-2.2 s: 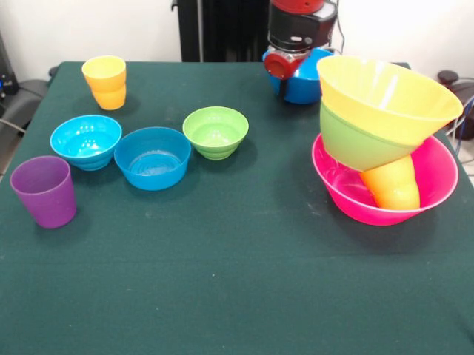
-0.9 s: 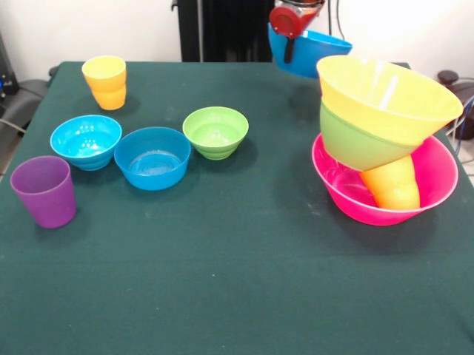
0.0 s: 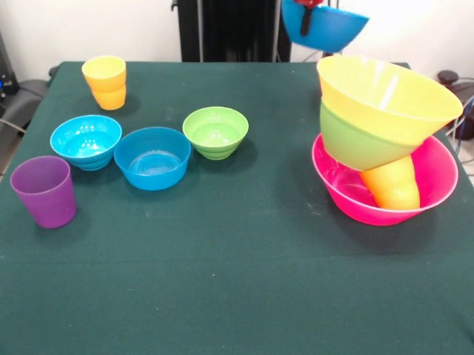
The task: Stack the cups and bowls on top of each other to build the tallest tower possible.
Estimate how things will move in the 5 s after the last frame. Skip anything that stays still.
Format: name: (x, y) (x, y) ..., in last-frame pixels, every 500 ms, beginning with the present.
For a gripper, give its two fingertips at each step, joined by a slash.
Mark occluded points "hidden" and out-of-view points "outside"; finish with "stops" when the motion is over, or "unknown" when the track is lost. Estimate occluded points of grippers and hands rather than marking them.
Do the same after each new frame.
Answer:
large blue bowl: (324, 27) (332, 3) (331, 2) (332, 14) (317, 38) (315, 45) (325, 41) (336, 30) (350, 12) (333, 16) (330, 27)
gripper: (303, 32)/(303, 32) (312, 4)/(312, 4) outside (313, 12)/(313, 12) (305, 47)/(305, 47) (302, 55)/(302, 55) (304, 50)/(304, 50) (309, 39)/(309, 39) (318, 8)/(318, 8) (296, 7)/(296, 7) (292, 22)/(292, 22)

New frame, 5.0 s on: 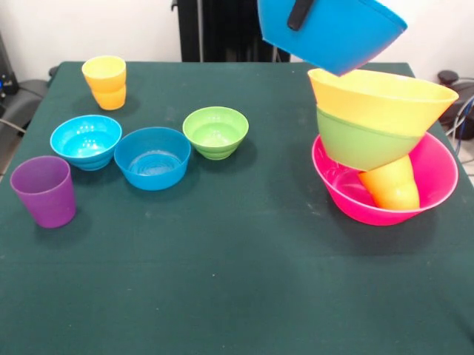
large blue bowl: (330, 27) (379, 7) (396, 4) (387, 9) (402, 16) (446, 19) (445, 15) (427, 13) (413, 19) (407, 43) (352, 221)
gripper: (292, 22)/(292, 22) (340, 1)/(340, 1) outside (352, 3)/(352, 3) (374, 23)/(374, 23) (448, 32)/(448, 32) (430, 24)/(430, 24) (397, 11)/(397, 11) (384, 17)/(384, 17) (402, 24)/(402, 23) (402, 33)/(406, 20)

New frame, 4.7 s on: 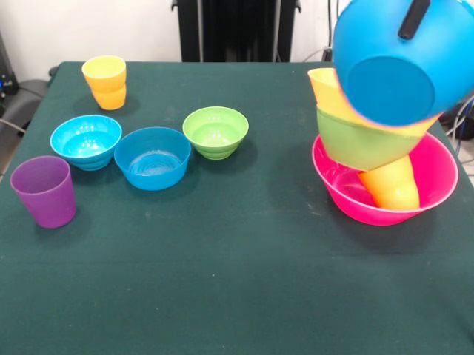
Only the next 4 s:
large blue bowl: (407, 56) (324, 319) hidden hidden hidden hidden hidden hidden hidden
gripper: (402, 31)/(405, 21) (401, 33)/(405, 20) (399, 33)/(403, 20) (389, 37)/(393, 24) (327, 48)/(337, 36) (247, 72)/(264, 60) (198, 102)/(215, 86) (167, 132)/(173, 110) (116, 148)/(113, 125)

